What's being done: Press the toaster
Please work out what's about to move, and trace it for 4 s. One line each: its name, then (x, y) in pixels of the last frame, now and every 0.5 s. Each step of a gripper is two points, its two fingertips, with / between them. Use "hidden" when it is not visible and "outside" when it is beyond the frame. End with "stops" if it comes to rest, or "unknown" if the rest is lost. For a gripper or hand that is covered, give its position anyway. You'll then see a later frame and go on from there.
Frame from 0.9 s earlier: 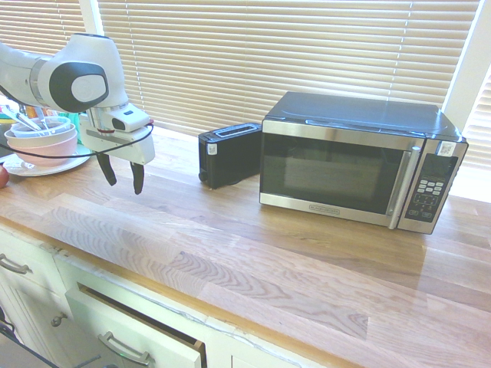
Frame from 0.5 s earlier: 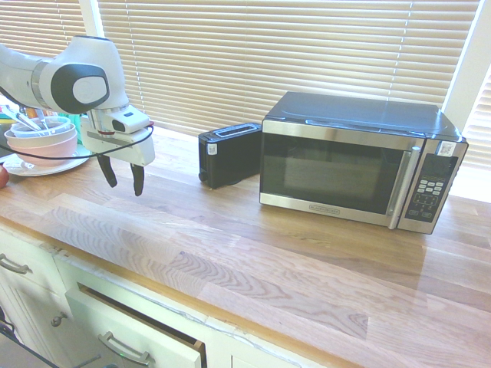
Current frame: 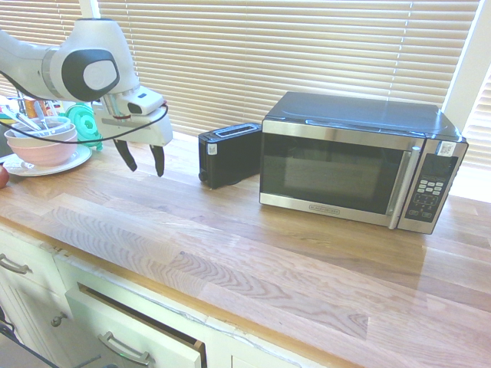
gripper: (161, 172)/(136, 167) (184, 139)/(159, 138) (199, 137)/(174, 135) (200, 136)/(174, 134) (198, 134)/(175, 133) (194, 133)/(181, 132) (197, 134)/(194, 133) (200, 133)/(200, 133) (200, 138)/(200, 138)

